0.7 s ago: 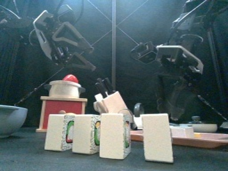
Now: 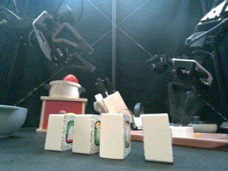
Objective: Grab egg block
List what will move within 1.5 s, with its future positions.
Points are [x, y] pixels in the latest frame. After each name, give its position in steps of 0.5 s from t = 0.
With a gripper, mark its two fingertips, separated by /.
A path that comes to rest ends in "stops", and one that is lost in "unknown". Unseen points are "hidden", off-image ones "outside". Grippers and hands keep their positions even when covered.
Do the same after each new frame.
right gripper: [185, 129]/[177, 127] [187, 134]/[178, 132] [186, 136]/[178, 134] [185, 137]/[178, 135]

